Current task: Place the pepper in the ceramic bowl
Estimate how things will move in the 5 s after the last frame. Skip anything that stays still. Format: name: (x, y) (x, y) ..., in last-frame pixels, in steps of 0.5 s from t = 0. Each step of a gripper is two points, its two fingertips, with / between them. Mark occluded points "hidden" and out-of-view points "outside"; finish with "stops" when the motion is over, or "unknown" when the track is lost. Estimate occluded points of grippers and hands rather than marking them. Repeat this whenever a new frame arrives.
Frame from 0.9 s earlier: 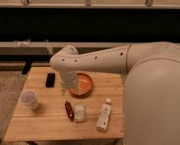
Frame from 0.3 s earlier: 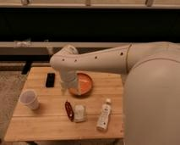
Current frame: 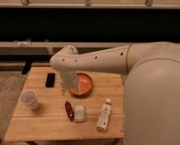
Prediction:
dark red pepper: (69, 111) (69, 111) (69, 111) (69, 111) (69, 111) (69, 111) (69, 111) (68, 112) (65, 113) (63, 112) (63, 112)
robot's right gripper: (63, 96)/(80, 94) (63, 96)/(80, 94) (63, 96)/(80, 94) (63, 96)/(80, 94) (61, 102)/(77, 99) (59, 106)/(75, 102) (57, 109)/(72, 105) (60, 110)/(71, 107) (66, 108)/(67, 108) (64, 98)/(65, 98) (60, 100)/(67, 98)

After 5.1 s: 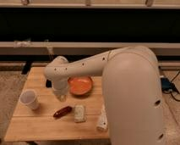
robot's right gripper: (57, 103)/(68, 99) (53, 113)/(73, 107) (55, 112)/(74, 109) (55, 112)/(75, 110) (54, 114)/(73, 113) (55, 115)/(71, 115) (59, 115)/(64, 114) (60, 114)/(61, 114) (60, 108)/(61, 108) (64, 97)/(66, 97) (67, 86)/(77, 85)

